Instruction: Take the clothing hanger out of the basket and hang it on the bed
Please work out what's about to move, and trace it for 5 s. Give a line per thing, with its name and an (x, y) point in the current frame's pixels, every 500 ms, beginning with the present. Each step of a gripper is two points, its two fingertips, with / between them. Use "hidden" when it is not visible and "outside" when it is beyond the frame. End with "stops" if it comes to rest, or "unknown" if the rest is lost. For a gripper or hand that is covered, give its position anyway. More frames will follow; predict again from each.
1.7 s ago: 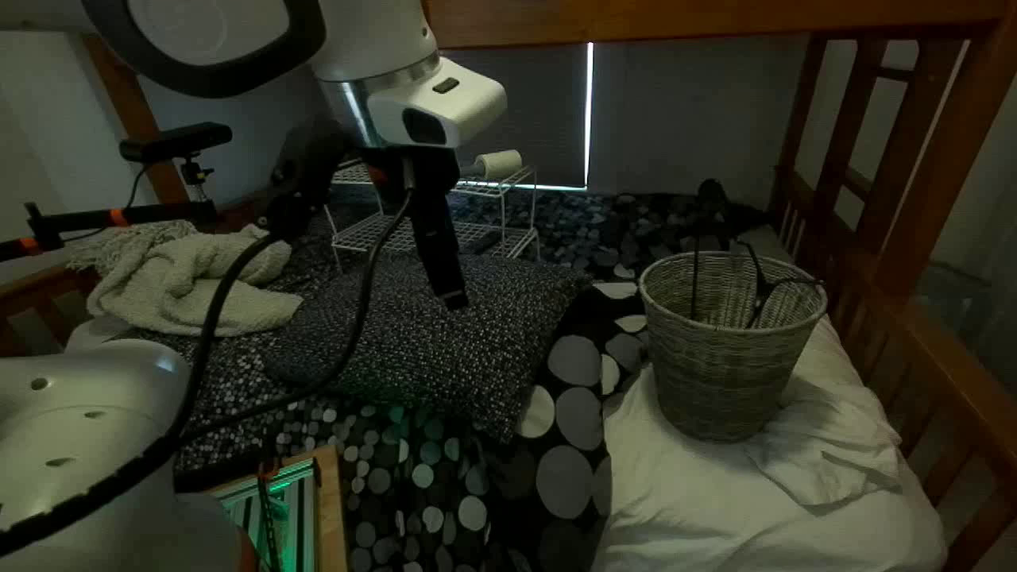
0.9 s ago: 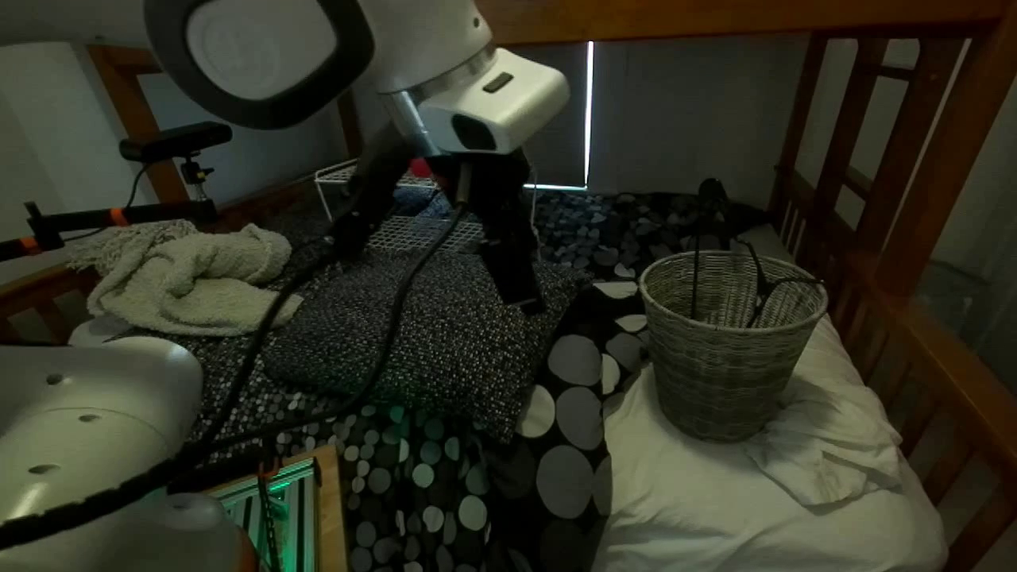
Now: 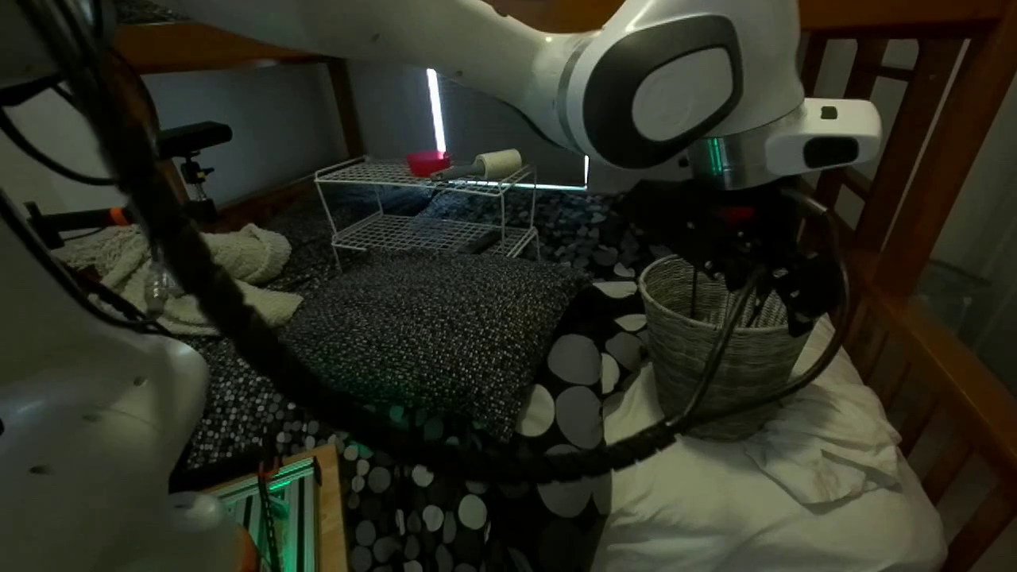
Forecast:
black clothes hanger: (733, 296) (733, 296) (733, 296) (733, 296) (733, 296) (733, 296) (733, 296) (733, 296) (733, 296) (729, 285) (725, 231)
gripper: (798, 333)/(738, 293) (803, 329)/(744, 288) (845, 310)/(807, 265) (820, 265)/(788, 228) (801, 279)/(785, 242) (757, 307)/(766, 278) (775, 303)/(789, 274) (789, 291)/(800, 261) (799, 310)/(803, 292) (801, 288)/(801, 285) (807, 225)/(806, 222)

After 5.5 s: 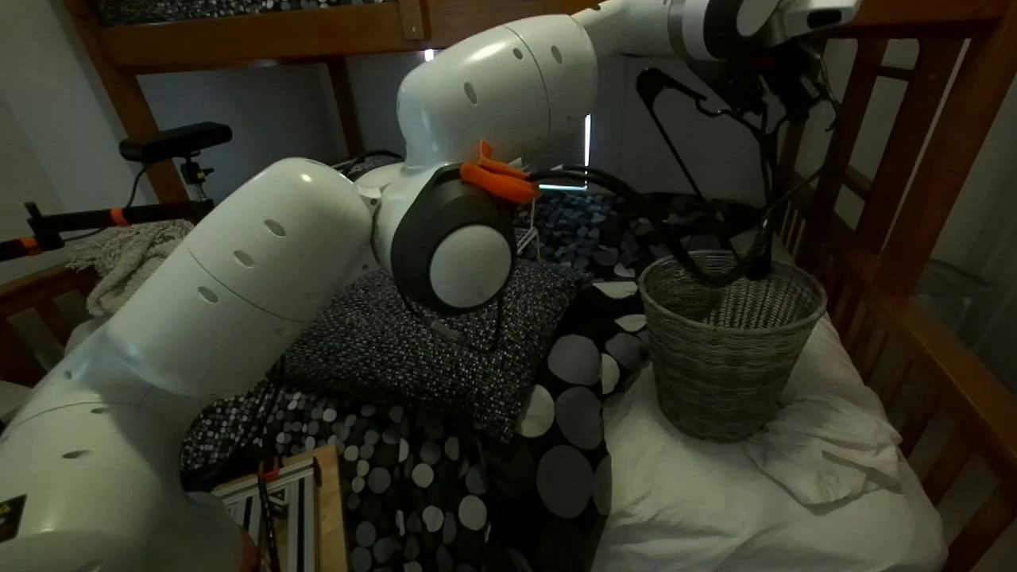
black clothes hanger: (721, 164) (688, 129) (680, 124) (665, 126) (655, 116) (667, 69) (680, 22) (683, 36) (653, 59) (655, 58) (661, 54)
gripper: (800, 123)/(797, 120) (744, 67)/(741, 66) (744, 63)/(740, 61) (705, 69)/(701, 68) (682, 64)/(677, 64) outside outside outside (659, 5)/(655, 7) outside/(649, 0) outside

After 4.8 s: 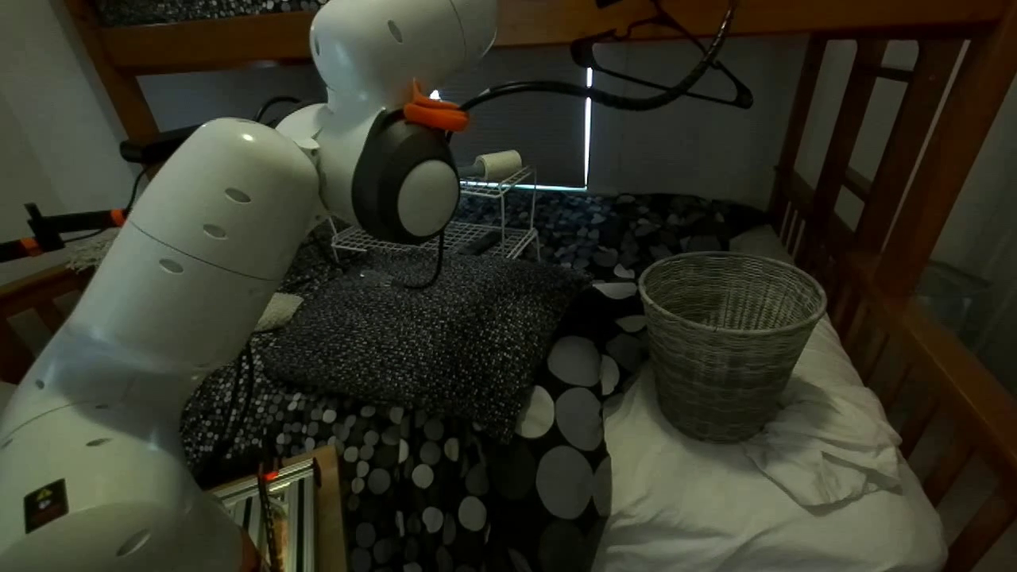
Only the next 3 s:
black clothes hanger: (661, 54) (662, 46) (658, 38) (645, 44) (633, 59) (606, 65) (621, 71)
gripper: outside outside outside outside (639, 1)/(634, 1) (623, 6)/(602, 10) outside

